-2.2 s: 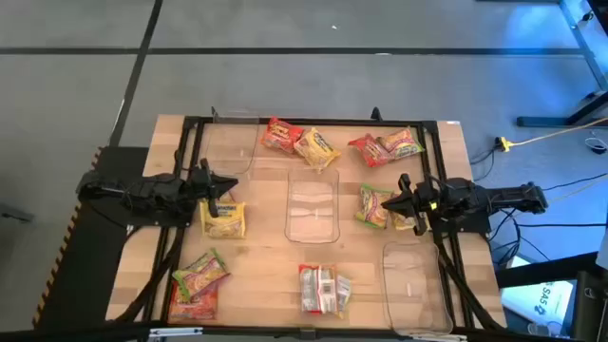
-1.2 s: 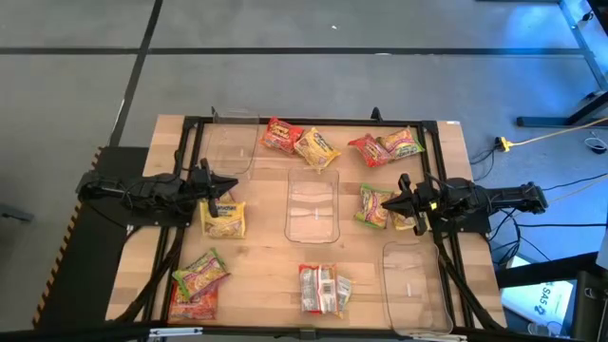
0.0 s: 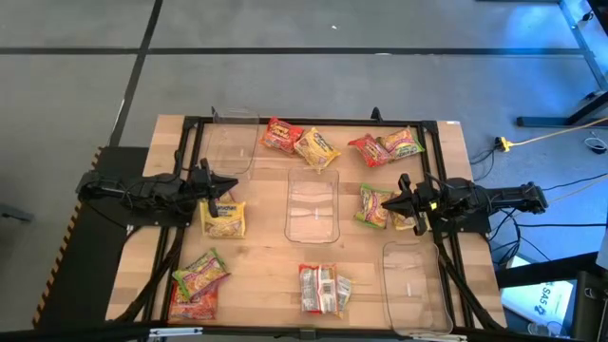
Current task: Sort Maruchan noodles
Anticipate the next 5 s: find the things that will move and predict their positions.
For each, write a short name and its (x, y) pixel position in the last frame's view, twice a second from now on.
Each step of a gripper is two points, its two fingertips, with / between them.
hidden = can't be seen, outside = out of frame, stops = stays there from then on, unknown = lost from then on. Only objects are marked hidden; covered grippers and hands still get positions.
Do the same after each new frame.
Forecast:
robot's left gripper: (238, 181)/(239, 182) (238, 181)/(239, 182) (237, 178)/(237, 179) (249, 189)/(249, 190) (278, 224)/(278, 226) (297, 262)/(297, 263) (309, 278)/(308, 282) (299, 285)/(298, 294) (295, 280)/(294, 289) (297, 282)/(297, 291) (298, 279)/(302, 287)
robot's right gripper: (382, 207)/(382, 207) (382, 207)/(382, 207) (382, 207)/(382, 206) (382, 203)/(382, 203) (381, 205)/(381, 204) (373, 216)/(373, 215) (368, 256)/(367, 256) (359, 270)/(359, 270) (355, 268)/(355, 268) (355, 269)/(355, 268) (358, 276)/(354, 263)

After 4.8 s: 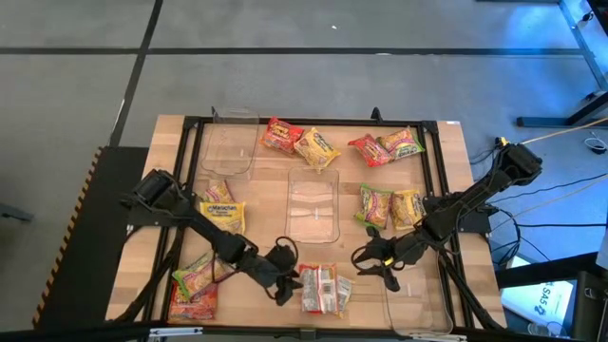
red noodle packet: (318, 289) (319, 289) (322, 288) (322, 280) (322, 272) (322, 261) (323, 246) (324, 240) stops
robot's left gripper: (300, 277)/(303, 286) (302, 276)/(307, 283) (311, 276)/(314, 283) (315, 279)/(315, 280) (313, 279)/(313, 279) (311, 259)/(311, 259) (312, 243)/(312, 243) (313, 239)/(313, 239) (314, 239)/(314, 239) (313, 240)/(314, 241) (294, 237)/(297, 247)
robot's right gripper: (357, 275)/(354, 265) (358, 277)/(353, 262) (356, 277)/(352, 263) (354, 277)/(349, 262) (360, 274)/(355, 259) (363, 271)/(357, 256) (348, 262)/(346, 246) (332, 252)/(332, 237) (330, 246)/(331, 235) (329, 243)/(329, 240) (332, 241)/(332, 239)

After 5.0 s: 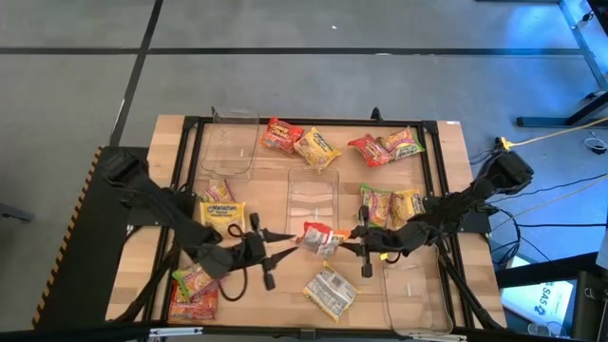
red noodle packet: (323, 239) (336, 237) (354, 260) (350, 274) (334, 276) (328, 273) (324, 268) (322, 262) (318, 255) (315, 249) (304, 231)
robot's left gripper: (294, 237)/(297, 247) (291, 236)/(293, 247) (309, 241)/(309, 251) (317, 245)/(317, 255) (319, 251)/(319, 256) (317, 255)/(317, 261) (318, 255)/(317, 258) (316, 250)/(316, 250) (308, 247)/(308, 249) (304, 242)/(304, 243) (296, 226)/(296, 228)
robot's right gripper: (332, 241)/(332, 239) (349, 240)/(348, 237) (373, 259)/(372, 257) (362, 269)/(362, 267) (344, 271)/(345, 272) (332, 259)/(332, 259) (332, 258)/(332, 258) (335, 258)/(334, 252) (356, 266)/(352, 251) (361, 269)/(357, 253) (333, 233)/(331, 216)

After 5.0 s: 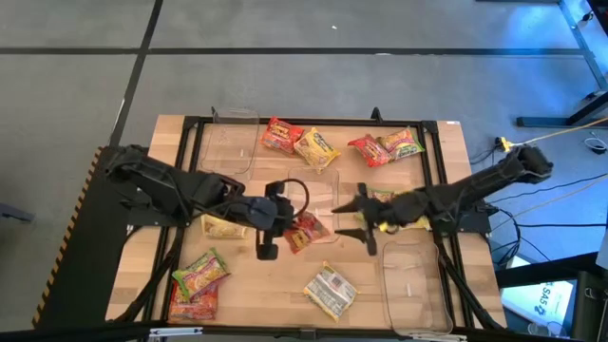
red noodle packet: (304, 231) (303, 226) (304, 224) (307, 217) (331, 203) (332, 200) (328, 199) (325, 199) (317, 195) (307, 177) (307, 175)
robot's left gripper: (296, 226)/(296, 228) (299, 220)/(299, 221) (300, 217)/(300, 218) (296, 198)/(298, 208) (279, 197)/(283, 211) (309, 202)/(313, 219) (318, 197)/(321, 214) (319, 201)/(321, 210) (310, 195)/(312, 204) (294, 173)/(295, 181) (309, 170)/(309, 177)
robot's right gripper: (333, 233)/(331, 216) (318, 229)/(315, 213) (311, 231)/(309, 217) (313, 223)/(313, 221) (341, 207)/(341, 204) (344, 206)/(344, 204) (333, 208)/(333, 206) (328, 210)/(328, 205) (346, 214)/(344, 198) (358, 215)/(356, 200) (360, 217)/(358, 204)

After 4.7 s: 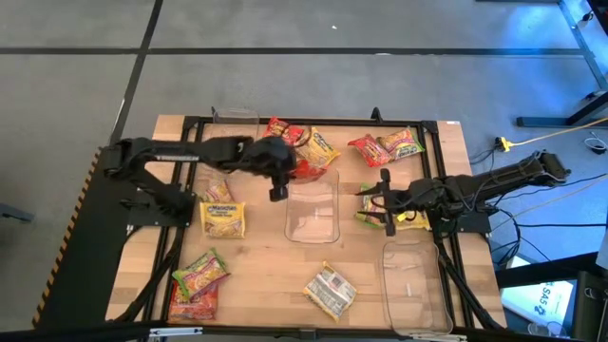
red noodle packet: (304, 168) (309, 180) stops
robot's left gripper: (296, 169)/(297, 176) (308, 175)/(308, 182) (305, 182)/(304, 189) (305, 181)/(305, 190) (307, 174)/(307, 183) (303, 166)/(303, 176) (291, 124)/(294, 134) (288, 111)/(291, 120) (288, 118)/(291, 124) (285, 130)/(288, 136) (285, 138)/(286, 139)

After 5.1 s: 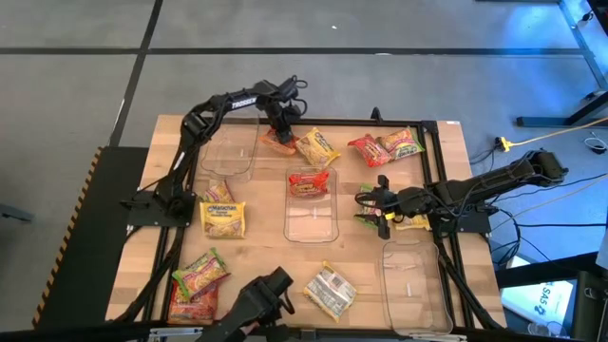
red noodle packet: (280, 141) (284, 143) (287, 135) (298, 149) (309, 164) (318, 177) (324, 182) (324, 185) (323, 186) (322, 188) (319, 190)
robot's left gripper: (285, 140)/(286, 140) (290, 135)/(290, 135) (292, 130)/(292, 130) (300, 132)/(300, 132) (313, 156)/(313, 156) (320, 170)/(320, 170) (324, 178)/(324, 178) (321, 170)/(321, 183) (322, 172)/(322, 190) (319, 178)/(319, 189) (314, 182)/(314, 188)
robot's right gripper: (355, 214)/(356, 201) (355, 214)/(356, 201) (355, 213)/(356, 200) (352, 207)/(354, 194) (344, 189)/(349, 173) (331, 186)/(335, 169) (325, 188)/(327, 179) (325, 188)/(326, 185) (325, 191)/(326, 188) (325, 193)/(326, 188) (332, 197)/(333, 186)

